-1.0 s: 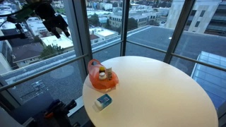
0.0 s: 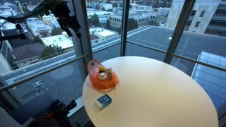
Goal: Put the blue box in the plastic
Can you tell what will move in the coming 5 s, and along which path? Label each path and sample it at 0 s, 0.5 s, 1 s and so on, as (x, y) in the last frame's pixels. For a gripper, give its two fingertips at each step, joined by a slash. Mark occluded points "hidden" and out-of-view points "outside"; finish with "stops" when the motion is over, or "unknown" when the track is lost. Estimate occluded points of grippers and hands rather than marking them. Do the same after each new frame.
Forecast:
blue and white box: (103, 102) (103, 102) (103, 102) (103, 102) (103, 102) (103, 102) (103, 102) (103, 102) (103, 101) (105, 93) (103, 85)
gripper: (80, 38)/(72, 37) (91, 52)/(83, 48) (99, 67)/(91, 61) (103, 79)/(96, 71) (103, 80)/(96, 72) (105, 94)/(99, 84) (107, 101)/(102, 91) (109, 104)/(103, 94) (108, 104)/(105, 98) (111, 96)/(107, 90) (108, 86)/(104, 81)

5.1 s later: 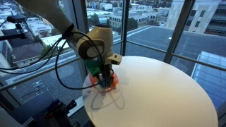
blue and white box: (102, 84) (102, 85) (99, 82) (97, 74) (98, 71) (98, 68) (98, 69) (98, 71) (99, 74) stops
gripper: (108, 87)/(104, 81) (108, 88)/(104, 82) (105, 82)/(101, 77) (104, 74)/(99, 70) (104, 70)/(99, 67) (104, 67)/(98, 64) (103, 66)/(98, 64) (105, 68)/(100, 65) (107, 69)/(99, 65) (106, 71)/(99, 65) (107, 71)/(100, 64)

